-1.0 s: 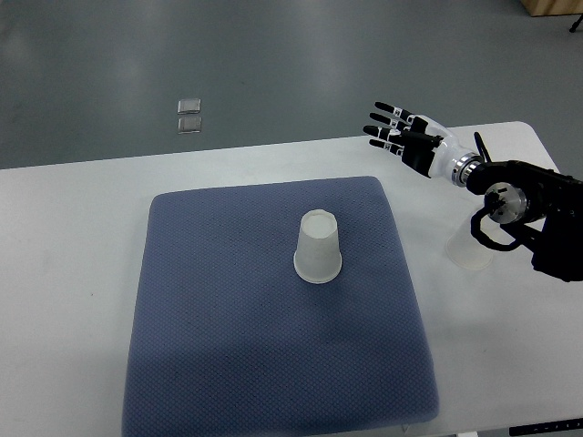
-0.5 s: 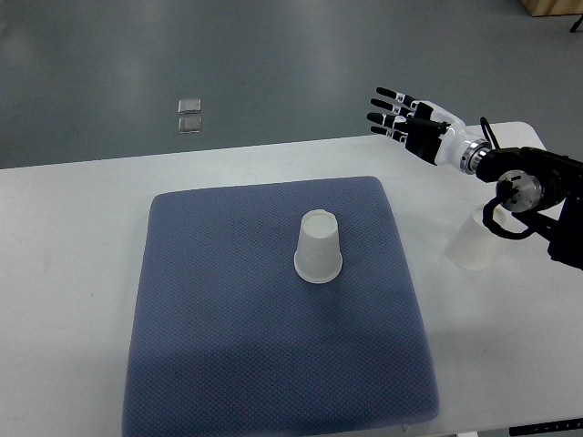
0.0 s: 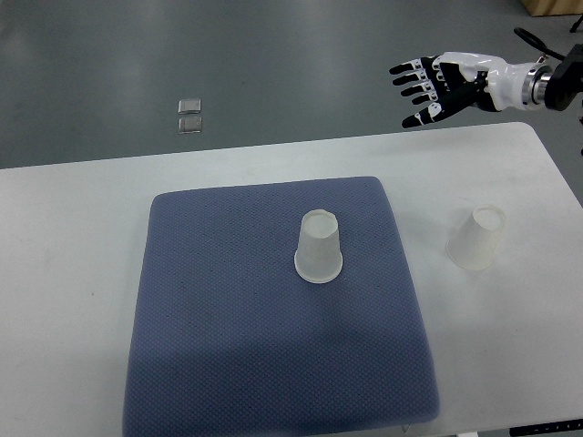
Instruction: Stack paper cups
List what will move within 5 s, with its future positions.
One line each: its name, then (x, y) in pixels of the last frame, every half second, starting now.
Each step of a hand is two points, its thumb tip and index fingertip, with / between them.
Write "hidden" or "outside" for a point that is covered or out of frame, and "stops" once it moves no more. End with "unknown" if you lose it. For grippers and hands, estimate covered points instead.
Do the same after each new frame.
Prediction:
white paper cup: (475, 239) (475, 239) (475, 239) (475, 239) (475, 239) (475, 239) (475, 238) (475, 237) (474, 189) (473, 92) (365, 113)
black and white robot hand: (404, 125)/(390, 71) (511, 147)/(457, 100) (554, 162)/(487, 118) (526, 208)/(473, 164) (509, 234)/(463, 193) (509, 241)/(467, 200) (502, 240)/(467, 207) (494, 237)/(466, 213) (492, 187)/(467, 161) (501, 85)/(460, 58) (388, 106)/(350, 76)

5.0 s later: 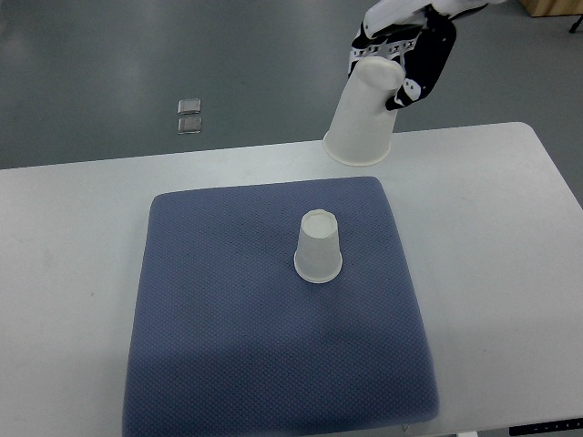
white paper cup: (364, 113) (325, 163) (310, 201) (309, 208) (315, 210) (322, 212) (317, 243) stops
black and white robot hand: (388, 106)/(350, 76) (345, 156)/(310, 129) (327, 195)/(294, 169) (326, 202)/(293, 177) (330, 208)/(295, 181) (333, 211)/(297, 181) (333, 209)/(296, 187) (348, 140)/(314, 107) (363, 78)/(361, 50) (373, 99)/(383, 101) (374, 125)/(382, 127)

